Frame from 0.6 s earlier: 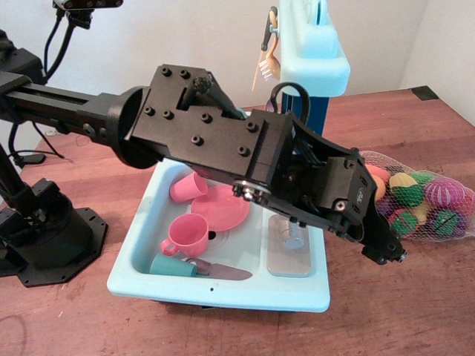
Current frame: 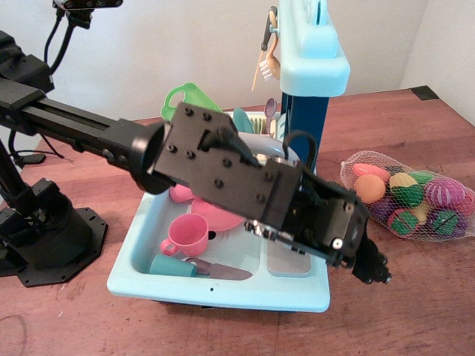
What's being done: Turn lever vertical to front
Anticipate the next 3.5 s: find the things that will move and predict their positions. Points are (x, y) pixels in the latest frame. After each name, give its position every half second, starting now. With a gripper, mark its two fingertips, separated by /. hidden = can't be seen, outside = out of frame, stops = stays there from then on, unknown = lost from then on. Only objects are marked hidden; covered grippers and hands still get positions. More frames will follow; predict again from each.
black robot gripper: (372, 283)/(390, 278) (355, 273)/(369, 263) (338, 263)/(348, 248) (298, 263)/(306, 245) (242, 268)/(251, 249) (196, 272)/(206, 251) (192, 268)/(202, 247) (192, 268)/(202, 247)

